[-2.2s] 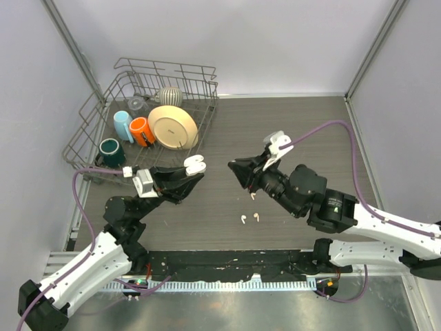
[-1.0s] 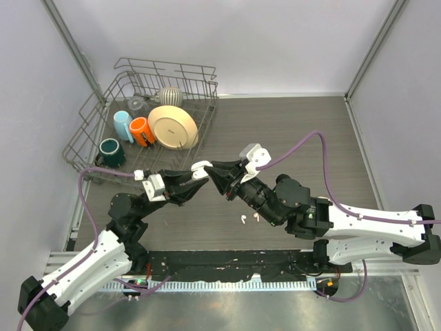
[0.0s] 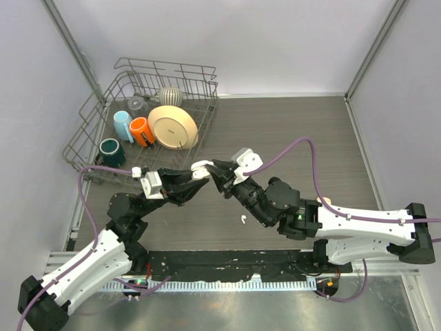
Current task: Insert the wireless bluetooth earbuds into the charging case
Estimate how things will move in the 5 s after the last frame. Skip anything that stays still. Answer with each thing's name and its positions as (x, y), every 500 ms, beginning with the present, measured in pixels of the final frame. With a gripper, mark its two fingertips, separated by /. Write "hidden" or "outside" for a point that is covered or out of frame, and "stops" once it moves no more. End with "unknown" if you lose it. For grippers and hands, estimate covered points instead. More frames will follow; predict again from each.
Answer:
white charging case: (201, 170) (201, 169) (201, 168) (201, 168) (202, 168) (202, 167) (202, 166) (202, 166) (200, 165) (197, 165) (192, 167)
robot's right gripper: (208, 163)/(212, 160) (208, 163)/(212, 160) (208, 163)/(213, 160) (206, 163)/(211, 160) (207, 164)/(211, 160) (207, 165)/(211, 161) (207, 166)/(211, 162) (205, 167)/(209, 164) (197, 177)/(216, 160) (238, 153)/(260, 142) (252, 162)/(270, 165)

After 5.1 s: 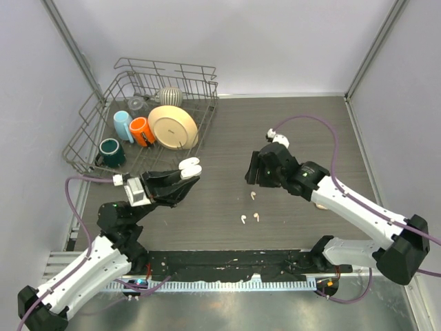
white earbud: (243, 219) (243, 219) (243, 219) (243, 219) (243, 219) (243, 219) (244, 219) (245, 219) hidden (252, 170) (237, 161)
robot's right gripper: (247, 177)/(262, 179) (237, 209)/(248, 208) (239, 215)/(249, 214) (238, 216)/(247, 216) (239, 216)/(248, 216) (241, 216)/(247, 216) (242, 216)/(247, 216) (245, 213)/(249, 213) (251, 191)/(255, 192) (255, 165)/(258, 165) (240, 154)/(243, 152)

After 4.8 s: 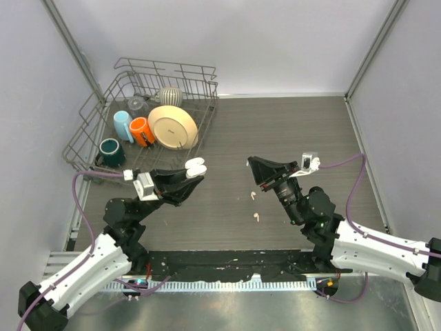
white earbud: (248, 162) (226, 159) (206, 162) (198, 163) (196, 163) (196, 162) (196, 162) (196, 163) stops
robot's right gripper: (250, 157)/(253, 157) (226, 157)/(230, 154) (203, 164)/(207, 160) (195, 166)/(198, 162) (194, 164)/(198, 161) (194, 163)/(197, 160) (194, 163)/(198, 160) (194, 164)/(198, 161) (194, 165)/(198, 162) (194, 165)/(198, 162) (191, 168)/(199, 162)

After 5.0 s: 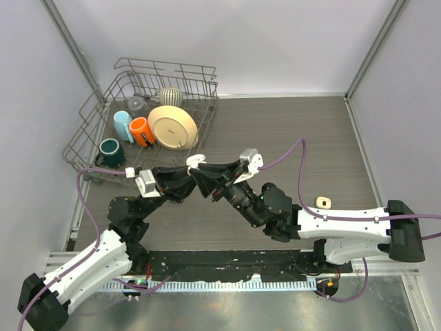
white charging case: (196, 164) (196, 163) (195, 165) (194, 166) (195, 168) (197, 171) (198, 173) (207, 167) (216, 161) (225, 174) (231, 193)
robot's left gripper: (200, 165)/(203, 171) (199, 165)/(203, 171) (197, 165)/(200, 172) (197, 166)/(201, 173) (199, 169)/(203, 175) (201, 172)/(204, 178) (202, 173)/(205, 180) (204, 173)/(207, 180) (213, 165)/(216, 170) (227, 182)/(232, 183) (230, 198)/(234, 198)
robot's right gripper: (192, 168)/(199, 162) (188, 171)/(200, 162) (195, 170)/(208, 158) (208, 157)/(225, 150) (214, 138)/(237, 135) (203, 140)/(226, 138) (195, 153)/(216, 148) (198, 161)/(219, 156) (248, 148)/(269, 155) (266, 144)/(286, 155) (267, 148)/(287, 158)

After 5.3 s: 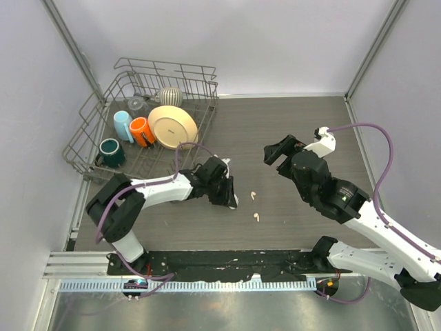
robot's left gripper: (230, 205)/(235, 205) (235, 206)/(240, 206) (232, 206)/(238, 207) (227, 205)/(237, 206) (228, 189)/(240, 191) (224, 175)/(237, 177) (187, 173)/(206, 178) (183, 171)/(207, 176) (177, 175)/(202, 179) stops
robot's right gripper: (267, 147)/(287, 158) (268, 147)/(288, 158) (268, 148)/(288, 159) (268, 149)/(288, 160) (287, 151)/(308, 165) (325, 168)/(341, 189) (322, 186)/(331, 210) (322, 193)/(327, 214) (325, 192)/(328, 211) (325, 193)/(327, 209) (324, 198)/(325, 210)

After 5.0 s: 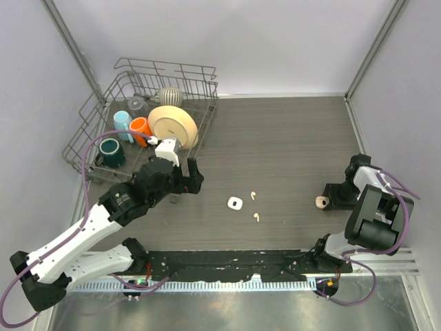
beige charging case: (322, 202) (317, 184) (311, 166) (290, 160) (271, 157) (257, 154) (252, 152) stops
robot's left gripper: (177, 175)/(202, 177) (180, 172)/(204, 175) (191, 168)/(212, 170) (190, 156)/(217, 151) (211, 164)/(233, 163) (235, 157)/(255, 163) (242, 159)/(259, 164) (244, 157)/(260, 163) (248, 152)/(260, 156) (250, 153)/(255, 155) (250, 153)/(255, 155)
robot's right gripper: (324, 199)/(325, 210) (321, 193)/(322, 205) (315, 160)/(314, 173) (292, 148)/(291, 160) (274, 146)/(272, 158) (258, 145)/(256, 158) (251, 143)/(249, 157) stops

